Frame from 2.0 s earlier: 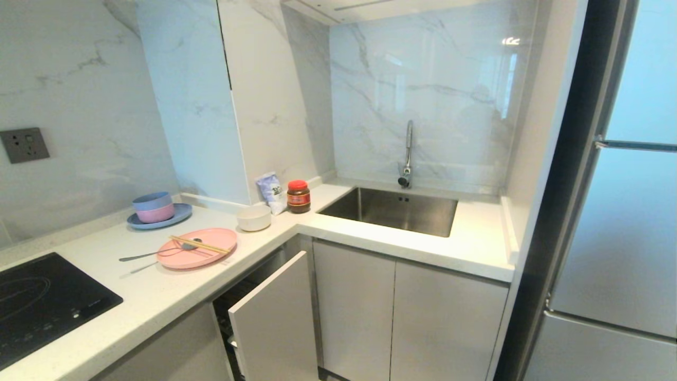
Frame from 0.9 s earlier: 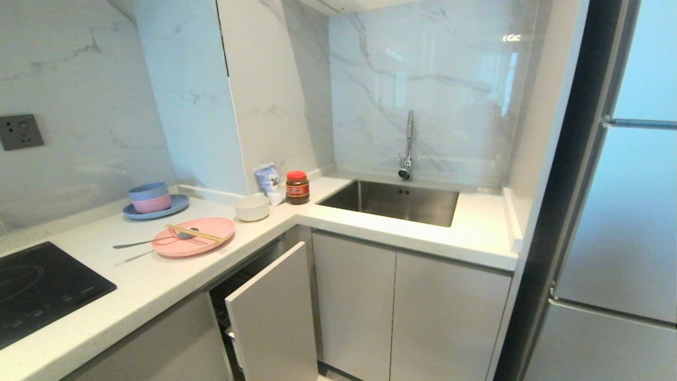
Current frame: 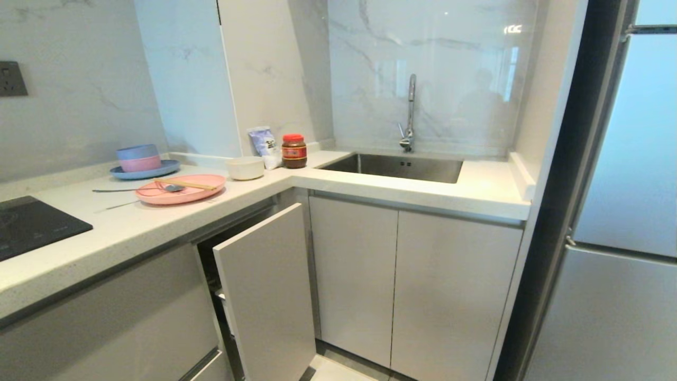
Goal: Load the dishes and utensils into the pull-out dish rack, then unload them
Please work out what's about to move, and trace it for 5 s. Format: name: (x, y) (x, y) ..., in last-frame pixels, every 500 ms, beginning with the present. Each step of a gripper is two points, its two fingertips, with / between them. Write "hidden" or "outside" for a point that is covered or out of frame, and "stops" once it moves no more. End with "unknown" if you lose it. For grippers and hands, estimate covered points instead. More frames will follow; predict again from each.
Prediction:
robot's left gripper: outside outside outside outside outside outside (79, 71)/(80, 71) (210, 137)/(211, 137) (258, 174)/(259, 174) (251, 191)/(252, 191) (244, 199)/(245, 199)

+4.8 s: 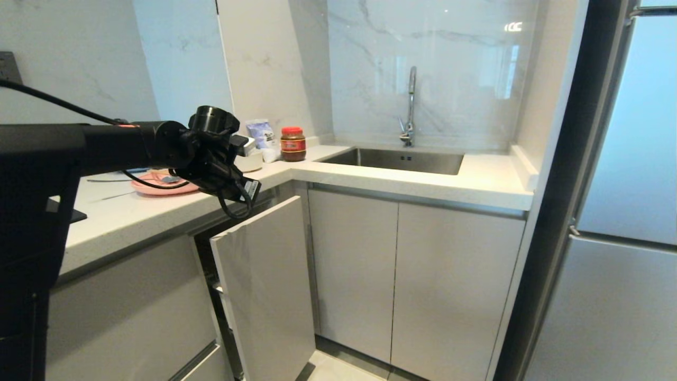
pull-out dish rack drawer: (260, 292) (260, 292) (260, 292) (261, 292) (263, 293) (268, 296) (272, 297) (275, 298) (282, 301) (290, 303) (299, 306)
robot's left gripper: (246, 196)/(246, 196) (246, 203)/(247, 204) (247, 209)/(248, 209) (250, 215)/(251, 215) (256, 217)/(256, 217) (264, 218)/(265, 218) (270, 220)/(271, 220) (276, 221)/(277, 221) (288, 226)/(289, 227) (302, 229)/(303, 229) (317, 234)/(317, 234)

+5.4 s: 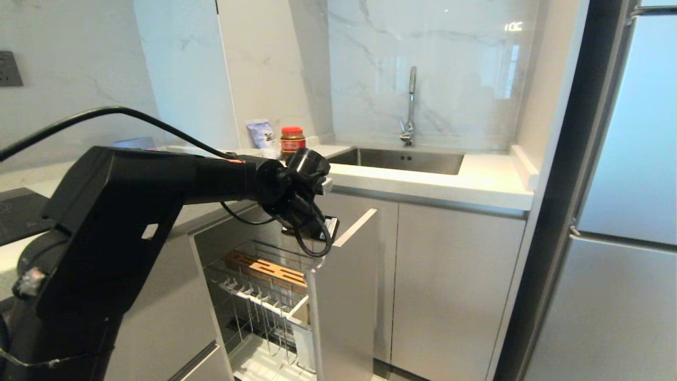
pull-out dish rack drawer: (312, 310) (320, 313) (325, 315) stops
robot's left gripper: (328, 238)/(328, 238) (348, 245)/(348, 245) (362, 251)/(363, 251) (366, 253)/(367, 253) (354, 242)/(355, 242) (321, 198)/(322, 198) (262, 129)/(263, 129) (103, 70)/(103, 70) outside outside outside

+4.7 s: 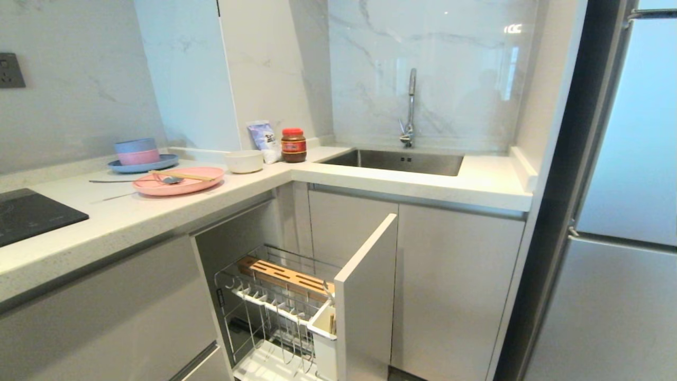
pull-out dish rack drawer: (326, 315) (326, 315) (326, 315) (326, 315) (324, 310) (322, 299) (318, 288) (314, 278) (310, 271) (307, 265) (305, 261)
wooden chopstick: (182, 175) (182, 175) (182, 175) (181, 174) (172, 167) (149, 150) (118, 132) (76, 113) (23, 92) hidden hidden

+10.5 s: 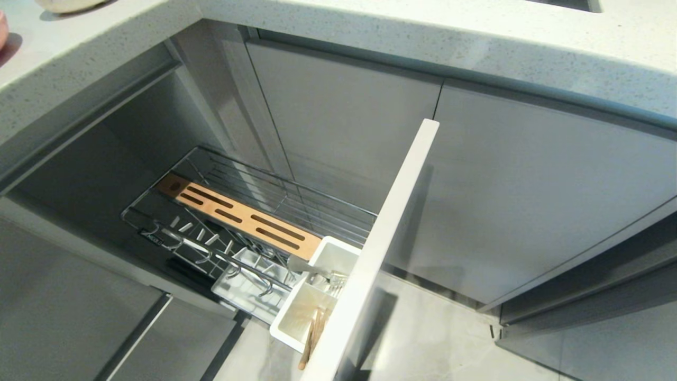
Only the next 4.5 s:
wooden chopstick: hidden hidden hidden hidden hidden (90, 98) (105, 194) (120, 286) (147, 324) (197, 312)
robot's left gripper: outside outside outside outside outside outside (62, 248)/(62, 247) (109, 317)/(109, 322) (161, 344)/(163, 348) (206, 329)/(208, 332)

